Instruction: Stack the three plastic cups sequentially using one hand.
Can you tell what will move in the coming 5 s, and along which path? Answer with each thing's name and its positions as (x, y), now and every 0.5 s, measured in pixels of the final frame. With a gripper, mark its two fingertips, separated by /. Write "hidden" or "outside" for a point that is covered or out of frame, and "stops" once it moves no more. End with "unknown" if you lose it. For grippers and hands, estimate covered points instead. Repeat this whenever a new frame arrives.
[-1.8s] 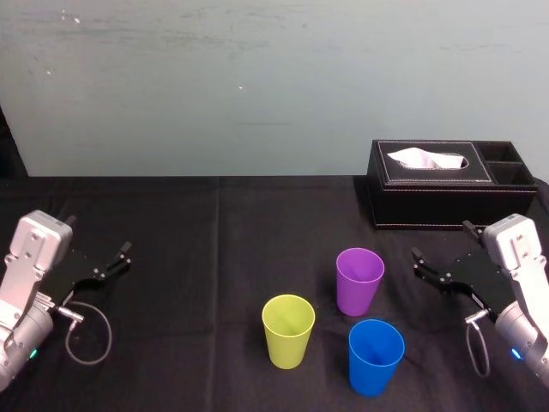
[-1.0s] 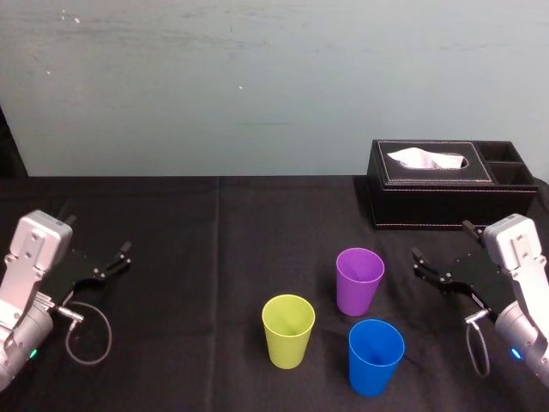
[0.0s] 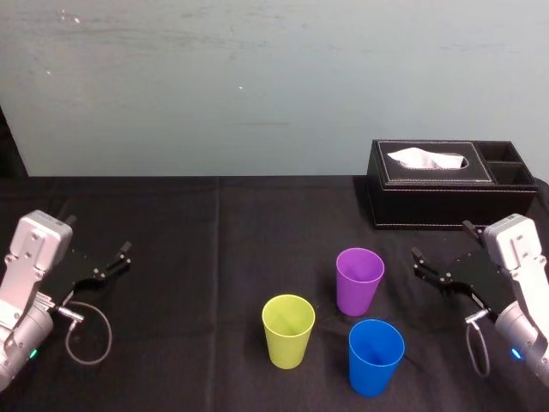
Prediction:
robot's right gripper: (416, 248)/(463, 224) (439, 262)/(487, 238) (450, 359)/(490, 329) (418, 407)/(451, 369) (391, 402)/(423, 362) (378, 393)/(411, 355) (367, 384)/(400, 346) (354, 377)/(387, 341) (346, 372)/(380, 336) (344, 368)/(379, 334) (347, 364)/(375, 336)

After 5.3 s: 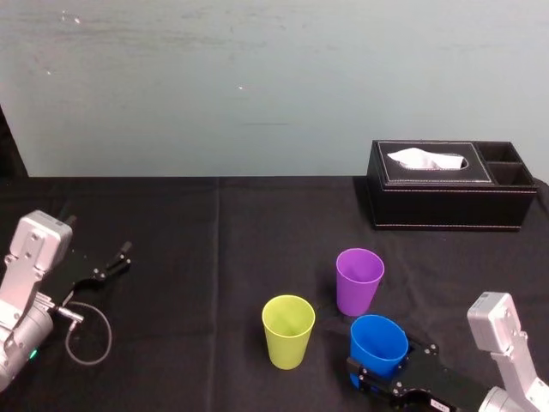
blue plastic cup: (377, 353) (375, 300) (365, 245) (362, 234) (361, 248) (360, 263) (359, 275) stops
robot's right gripper: (349, 360)/(374, 335) (347, 306)/(372, 282) (337, 245)/(364, 224) (337, 237)/(363, 217) (338, 242)/(364, 223) (338, 246)/(364, 227) (334, 250)/(370, 224) (334, 250)/(370, 224) (335, 242)/(372, 213) (339, 305)/(373, 266) (330, 383)/(359, 338)

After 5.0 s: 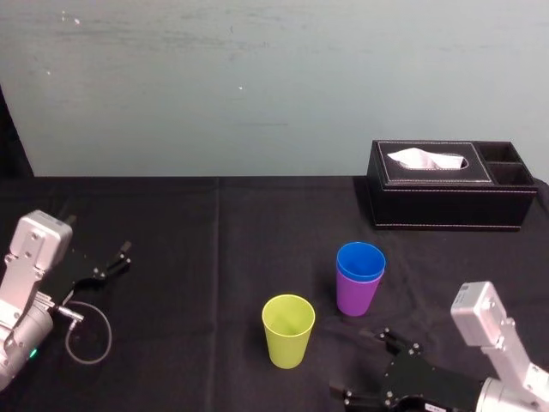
lime green plastic cup: (288, 330) (288, 330) (288, 330) (288, 330) (288, 330) (288, 330) (289, 329) (297, 300) (316, 252) (351, 215) (371, 226)
robot's right gripper: (330, 383)/(359, 338) (308, 383)/(338, 339) (287, 367)/(318, 325) (272, 356)/(305, 318) (266, 348)/(301, 312) (261, 346)/(295, 310) (264, 343)/(292, 313) (270, 333)/(294, 307) (290, 256)/(316, 232) (329, 222)/(354, 201) (347, 235)/(372, 215)

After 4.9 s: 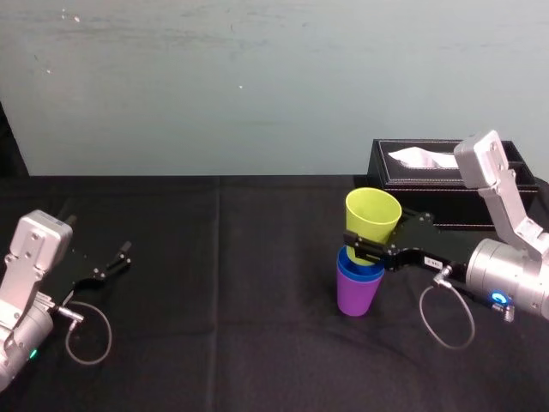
lime green plastic cup: (371, 225) (373, 233) (369, 235) (366, 241) (362, 263) (361, 268) stops
robot's right gripper: (346, 233)/(371, 213) (349, 241)/(374, 221) (343, 243)/(368, 223) (342, 245)/(367, 225) (340, 247)/(369, 224) (338, 249)/(373, 222) (378, 204)/(422, 186) (419, 235)/(467, 230) (418, 252)/(465, 246) stops

